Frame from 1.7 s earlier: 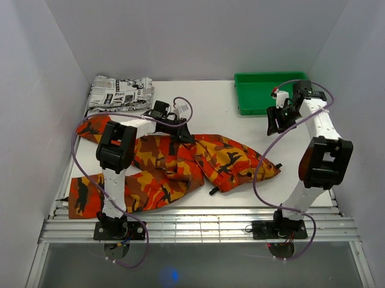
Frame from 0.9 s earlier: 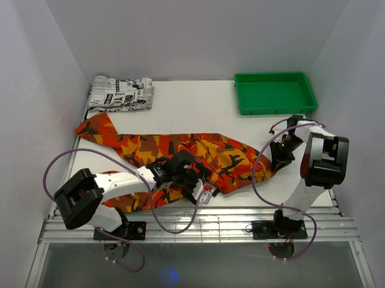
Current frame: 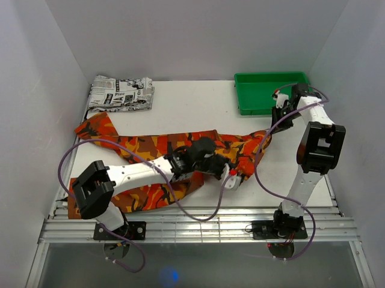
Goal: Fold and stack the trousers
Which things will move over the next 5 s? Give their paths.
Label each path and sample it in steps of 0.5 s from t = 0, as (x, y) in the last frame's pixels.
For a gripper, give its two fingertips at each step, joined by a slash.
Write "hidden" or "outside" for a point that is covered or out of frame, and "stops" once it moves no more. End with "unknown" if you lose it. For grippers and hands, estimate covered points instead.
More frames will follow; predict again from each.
orange camouflage trousers: (167, 164) (175, 164) (185, 165) (196, 167) (208, 169) stops
robot's left gripper: (238, 169)/(238, 169) (255, 178)/(256, 190) (217, 136)/(225, 145) (141, 150)/(156, 149) (116, 131)/(131, 131) (93, 133)/(100, 141) (97, 142)/(98, 144) (86, 130)/(90, 141) (90, 129)/(96, 142) (96, 142)/(96, 142) (80, 134)/(80, 134)
robot's right gripper: (271, 133)/(271, 133) (271, 111)/(283, 110) (258, 161)/(266, 160) (280, 178)/(289, 174) (292, 148)/(301, 144) (268, 141)/(275, 135) (266, 144)/(273, 139) (268, 146)/(274, 141) (266, 148)/(277, 139) stops

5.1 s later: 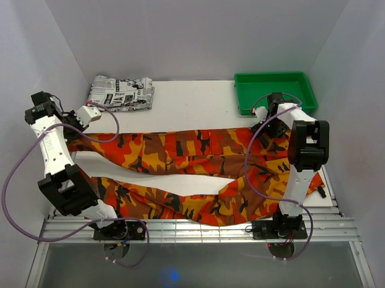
orange camouflage trousers: (209, 171) (210, 169) (211, 167) (211, 167) (210, 167) (209, 160) (213, 157) (217, 156) (217, 156) (216, 159) (208, 160)
robot's left gripper: (77, 138)/(77, 138) (101, 132)/(103, 133) (90, 134)/(99, 143) (103, 179)/(110, 187) (100, 177)/(107, 186) (100, 174)/(100, 174) (89, 140)/(89, 140) (99, 190)/(104, 199) (80, 166)/(93, 173) (84, 180)/(92, 183) (88, 160)/(88, 160)
robot's right gripper: (266, 148)/(279, 138) (274, 147)/(290, 138) (274, 141)/(288, 132) (256, 171)/(261, 157) (254, 186)/(258, 173) (253, 185)/(258, 172) (257, 175)/(263, 164) (266, 171)/(274, 158) (284, 169)/(293, 157) (290, 196)/(297, 185) (296, 194)/(303, 183)

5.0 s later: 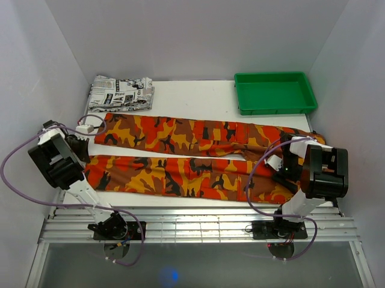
orange camouflage trousers: (209, 161) (204, 154) (204, 154) (203, 163) stops
robot's left gripper: (88, 162)/(88, 162) (89, 134)/(99, 139) (106, 136)/(113, 138) (87, 156)/(93, 157) (80, 125)/(95, 131) (88, 118)/(101, 122) (88, 117)/(98, 124) (96, 128)/(99, 133) (99, 135)/(99, 135) (99, 136)/(99, 136) (98, 130)/(98, 130)
robot's right gripper: (296, 194)/(303, 184) (279, 164)/(287, 154) (277, 164)/(285, 156) (274, 172)/(281, 163) (273, 126)/(282, 115) (271, 135)/(277, 129) (282, 133)/(291, 123) (286, 133)/(294, 121) (289, 128)/(297, 117) (286, 133)/(290, 127) (295, 116)/(295, 115)

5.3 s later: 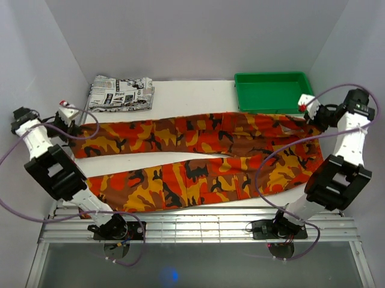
orange camouflage trousers: (202, 161) (206, 178) (202, 172) (196, 164) (194, 161) (195, 163) (194, 163) (192, 162) stops
robot's left gripper: (81, 129)/(81, 129) (93, 200)/(93, 200) (89, 187)/(89, 187) (78, 140)/(78, 140) (83, 174)/(83, 174) (66, 156)/(79, 167) (122, 156)/(125, 165) (137, 173)/(140, 182) (136, 170)/(138, 174) (138, 173)/(138, 173) (138, 169)/(139, 172)
robot's right gripper: (306, 121)/(306, 121) (313, 171)/(313, 171) (303, 170)/(303, 170) (302, 152)/(303, 151) (299, 180)/(299, 179) (314, 168)/(320, 150) (252, 170)/(250, 160) (234, 181)/(233, 171) (232, 175)/(232, 168) (232, 169)/(232, 169) (230, 168)/(230, 168)

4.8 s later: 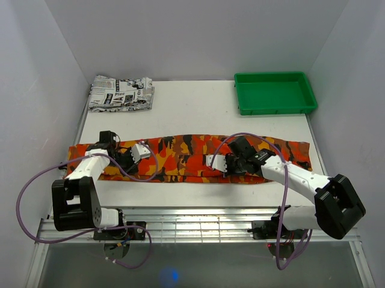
robot's left gripper: (138, 171)/(138, 171) (138, 168)/(140, 174) (141, 168)/(143, 175) (143, 171)/(143, 171) (141, 168)/(141, 168) (141, 183)/(141, 183) (141, 182)/(141, 182) (141, 169)/(145, 182) (144, 155)/(150, 168) (145, 162)/(151, 174) (147, 165)/(151, 171)
robot's right gripper: (231, 170)/(231, 170) (231, 162)/(231, 162) (233, 155)/(233, 155) (233, 155)/(233, 155) (236, 159)/(236, 159) (235, 177)/(235, 177) (257, 156)/(264, 142) (290, 158)/(305, 155) (289, 171)/(306, 173) (286, 176)/(302, 178) (301, 169)/(301, 169)

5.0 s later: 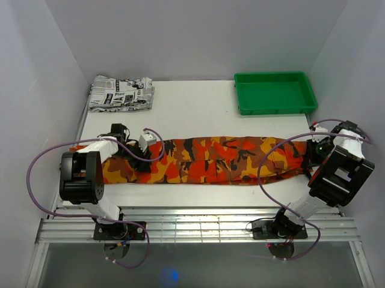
robot's left gripper: (147, 165)/(151, 171) (149, 164)/(154, 172) (132, 137)/(143, 145) (80, 157)/(92, 156) (79, 161)/(80, 161) (79, 145)/(89, 147) (151, 134)/(157, 141) (164, 130)/(172, 135) (168, 117)/(178, 128) (173, 111)/(183, 120) (184, 117)/(192, 122)
robot's right gripper: (302, 167)/(303, 167) (305, 167)/(309, 167) (293, 142)/(311, 135) (261, 165)/(271, 158) (267, 164)/(275, 158) (261, 147)/(269, 141) (247, 149)/(250, 146) (233, 170)/(240, 161) (248, 134)/(254, 128) (246, 152)/(248, 148) (246, 153)/(246, 153)

